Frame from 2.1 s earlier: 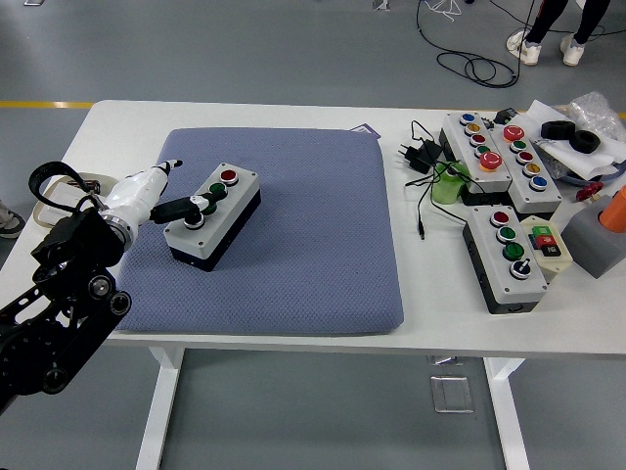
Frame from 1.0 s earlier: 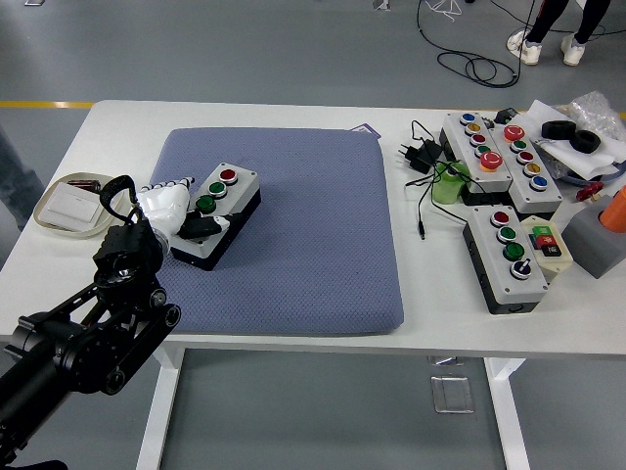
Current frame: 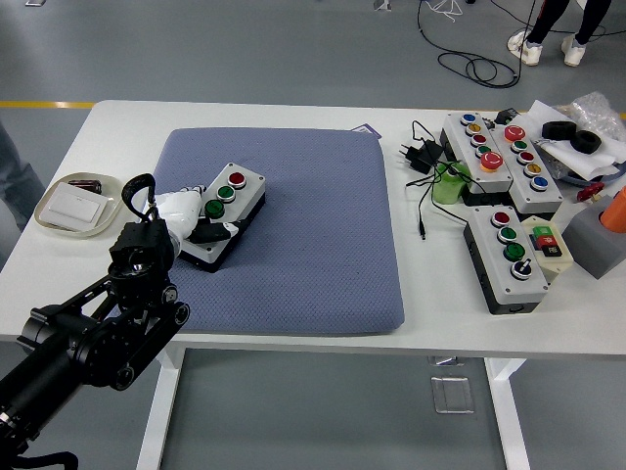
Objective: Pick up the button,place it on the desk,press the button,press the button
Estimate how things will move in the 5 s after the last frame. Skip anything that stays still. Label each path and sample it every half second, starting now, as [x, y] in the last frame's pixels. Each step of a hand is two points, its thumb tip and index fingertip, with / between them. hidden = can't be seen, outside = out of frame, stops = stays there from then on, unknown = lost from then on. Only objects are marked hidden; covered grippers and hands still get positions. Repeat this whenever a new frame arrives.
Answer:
grey four-button control box: [216, 216] [219, 214] [222, 211] [226, 211] [233, 211] [252, 214] [287, 219] [270, 230] stops
white and black robot hand: [247, 223]/[205, 189] [249, 221]/[207, 194] [250, 215]/[208, 188] [254, 211]/[212, 182] [259, 210]/[219, 182] [271, 214]/[239, 183] [290, 220]/[277, 184] [287, 203]/[268, 190] [278, 156]/[263, 161] [288, 164]/[277, 150] [301, 201]/[304, 133]

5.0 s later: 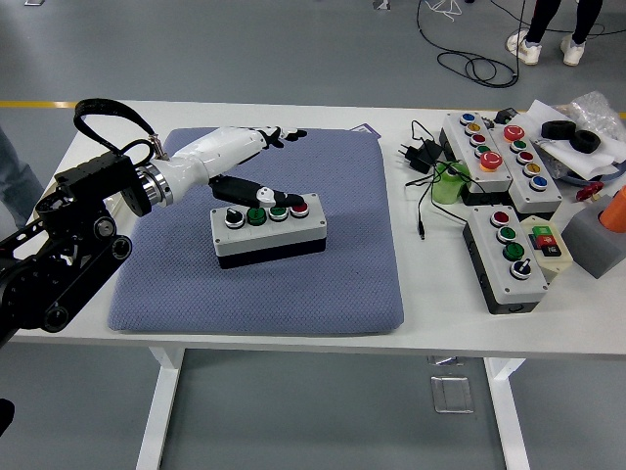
white and black robot hand: [301, 201]/[304, 133] [289, 218]/[303, 155] [270, 204]/[300, 168] [257, 203]/[290, 184] [251, 217]/[277, 200] [251, 220]/[278, 206] [252, 220]/[280, 207] [267, 208]/[299, 193] [275, 214]/[304, 198] [274, 223]/[298, 207] [269, 210]/[300, 195]

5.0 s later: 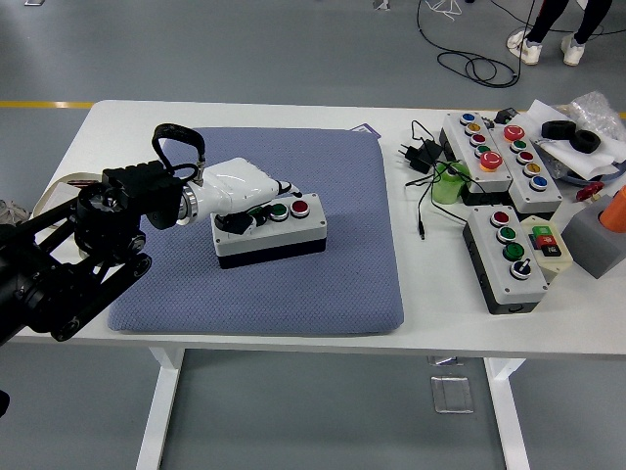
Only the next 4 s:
white and black robot hand: [269, 210]/[300, 195] [252, 125]/[239, 57] [117, 60]/[102, 34] outside outside [0, 120]/[2, 109] [6, 116]/[14, 114] [28, 121]/[38, 122] [38, 122]/[48, 123]

